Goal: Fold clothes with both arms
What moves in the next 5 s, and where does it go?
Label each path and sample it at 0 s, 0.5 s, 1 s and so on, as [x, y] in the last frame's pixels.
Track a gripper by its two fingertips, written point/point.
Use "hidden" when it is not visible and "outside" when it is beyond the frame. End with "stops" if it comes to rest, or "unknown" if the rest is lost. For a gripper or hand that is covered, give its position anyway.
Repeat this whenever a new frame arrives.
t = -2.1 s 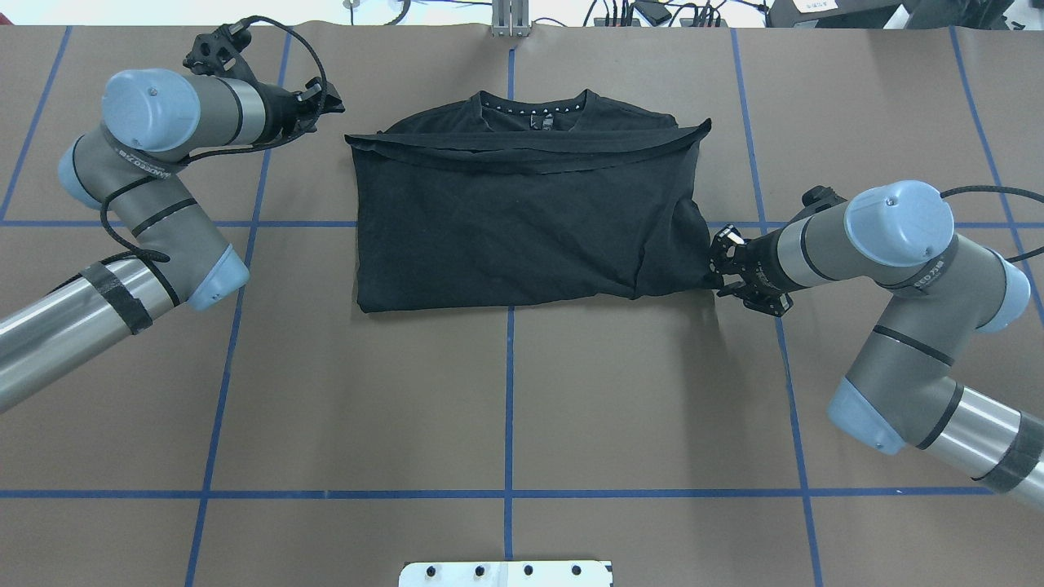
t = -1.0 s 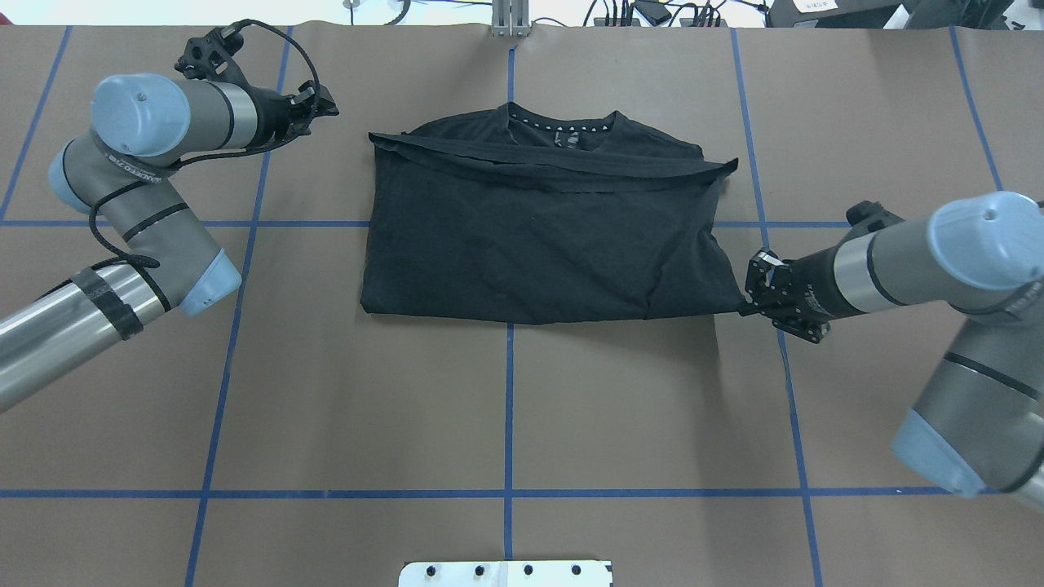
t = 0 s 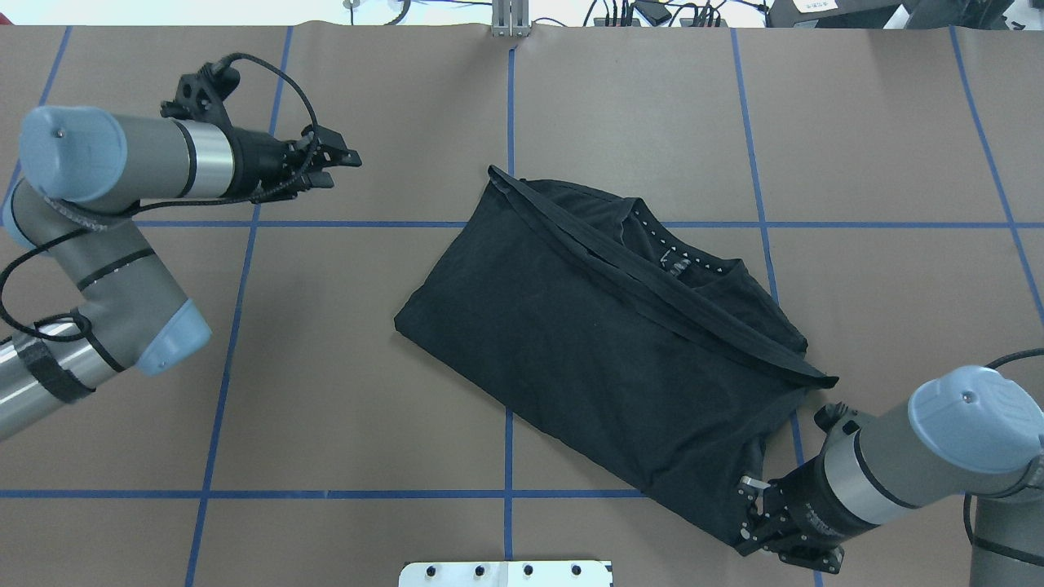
black T-shirt: [621, 341] [626, 355] [630, 369] [630, 369] [630, 371] [604, 362] [563, 330] [532, 283] [522, 266] stops
robot's left gripper: [333, 181]/[359, 162] [385, 265]/[412, 244] [401, 321]/[429, 306] [399, 341]/[426, 327] [410, 337]/[414, 335] [401, 313]/[401, 313] [382, 211]/[382, 211] [420, 116]/[420, 116] [417, 85]/[436, 78] [357, 129]/[405, 111] [327, 148]/[374, 130]
robot's right gripper: [740, 547]/[740, 547] outside [736, 585]/[737, 585] [736, 582]/[737, 583] [736, 573]/[739, 576] [740, 570]/[740, 570] [742, 524]/[742, 524] [736, 423]/[753, 444] [689, 322]/[720, 370] [596, 297]/[642, 348] [563, 380]/[596, 389]

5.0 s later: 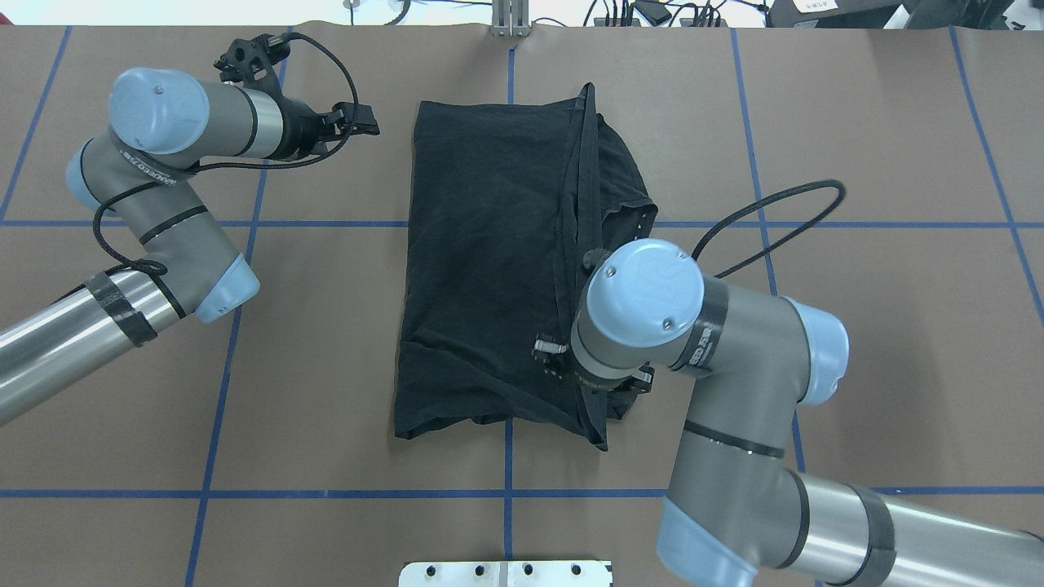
black T-shirt: [522, 269] [522, 269] [522, 269] [522, 269] [522, 269] [522, 269] [522, 269] [523, 269] [532, 289] stops
robot's left gripper: [328, 148]/[375, 130] [319, 157]/[365, 138] [308, 166]/[353, 145] [297, 173]/[342, 151] stops
robot's right gripper: [560, 374]/[597, 386] [587, 427]/[606, 421] [584, 451]/[622, 431] [594, 447]/[616, 434] [589, 447]/[614, 433] [585, 446]/[613, 430] [596, 437]/[597, 436] [605, 432]/[606, 431] [638, 478]/[640, 478] [625, 473]/[662, 469] [610, 440]/[675, 433]

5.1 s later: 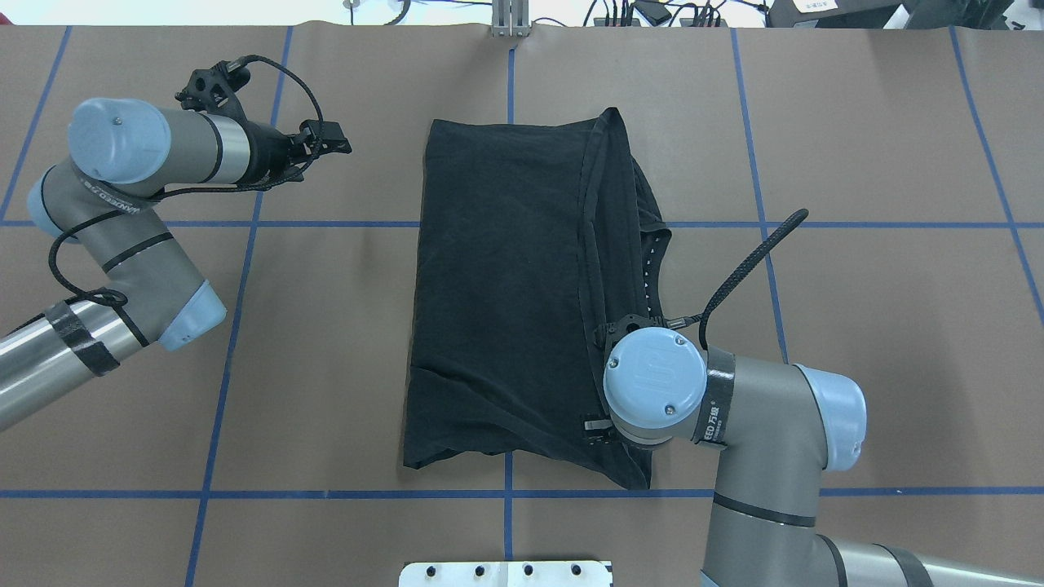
robot's right gripper: [609, 437]/[671, 429] [619, 437]/[638, 432] [626, 432]/[627, 432] [648, 427]/[649, 427] [653, 449]/[653, 449] [634, 433]/[675, 431] [594, 368]/[659, 362] [587, 327]/[644, 319] [601, 325]/[633, 319] [614, 325]/[622, 323] [625, 315]/[626, 315]

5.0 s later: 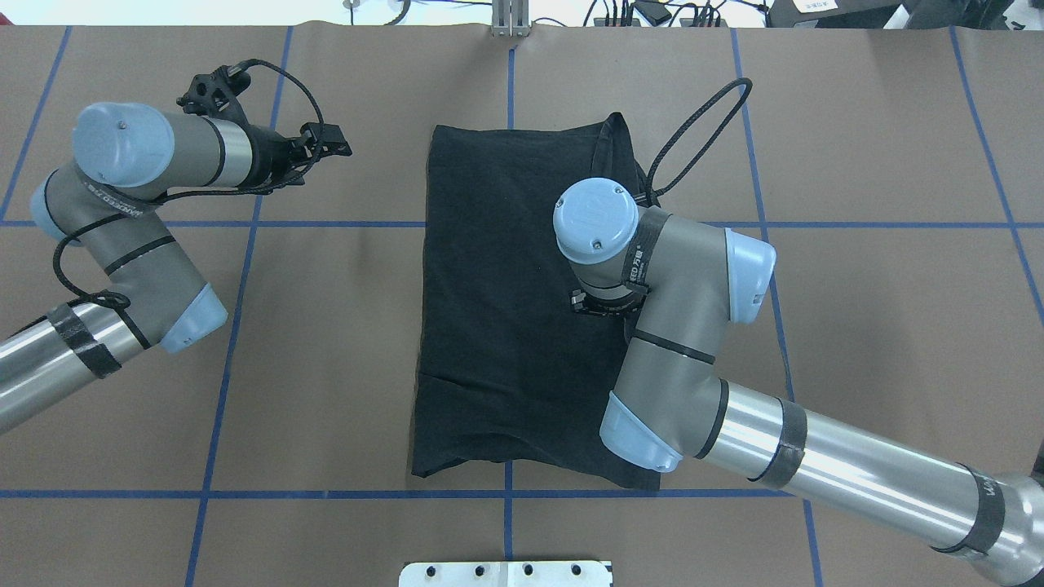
robot's left gripper: [304, 177]/[347, 151] [305, 176]/[348, 150] [305, 177]/[348, 150] [305, 177]/[348, 151] [303, 178]/[347, 152] [302, 179]/[346, 153] [302, 179]/[345, 153] [302, 179]/[346, 153] [297, 182]/[341, 156] [278, 189]/[319, 164] [269, 186]/[309, 161]
robot's right gripper: [624, 315]/[624, 315] [647, 324]/[662, 323] [645, 332]/[706, 326] [683, 342]/[747, 335] [629, 305]/[692, 298] [601, 286]/[660, 278] [626, 267]/[683, 255] [663, 257]/[721, 242] [640, 229]/[700, 216] [610, 231]/[668, 218] [617, 223]/[672, 210]

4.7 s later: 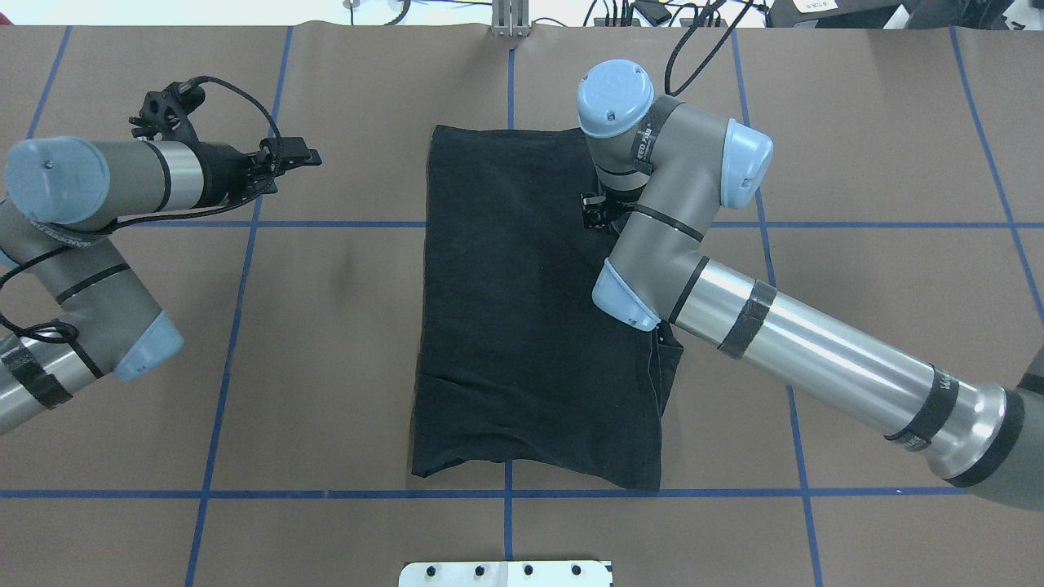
robot's left gripper: [276, 185]/[317, 160] [265, 188]/[305, 162] [263, 188]/[303, 163] [263, 188]/[303, 162] [267, 189]/[307, 164] [269, 192]/[310, 166] [270, 199]/[311, 173] [273, 205]/[312, 178] stops
robot's right gripper: [610, 230]/[666, 217] [628, 213]/[683, 199] [652, 197]/[707, 182] [633, 177]/[691, 166] [620, 200]/[679, 219] [631, 251]/[669, 300] [605, 320]/[630, 377] [615, 374]/[640, 429] [638, 396]/[666, 448] [630, 409]/[657, 459] [631, 405]/[650, 441]

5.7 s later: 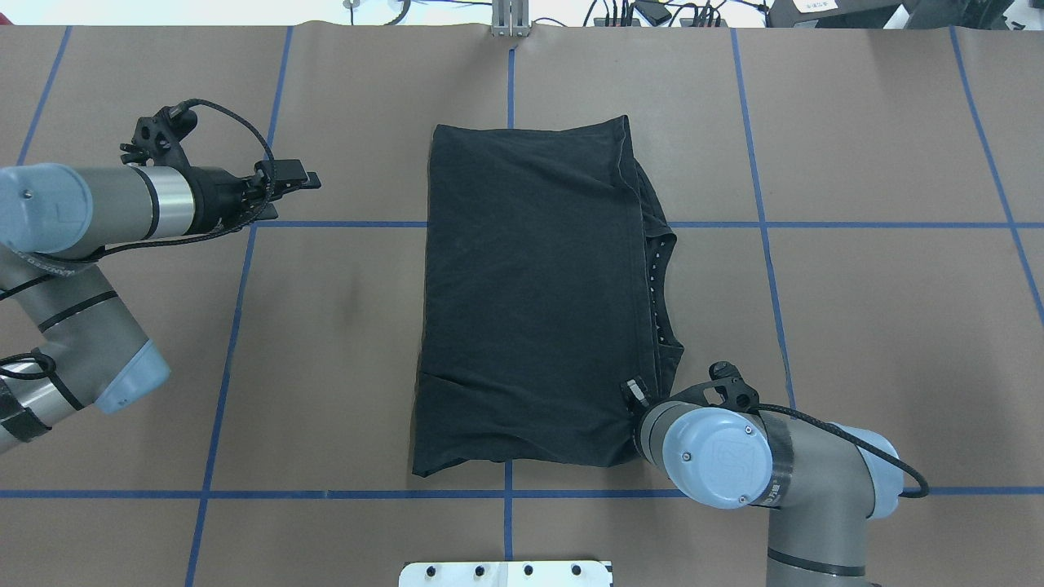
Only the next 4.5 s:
robot's left gripper: [277, 210]/[317, 182] [279, 209]/[318, 181] [283, 209]/[321, 178] [305, 235]/[339, 197] [335, 298]/[369, 256] [379, 418]/[418, 376] [390, 467]/[428, 427] [394, 470]/[430, 434] [398, 477]/[432, 445] [414, 476]/[432, 458]

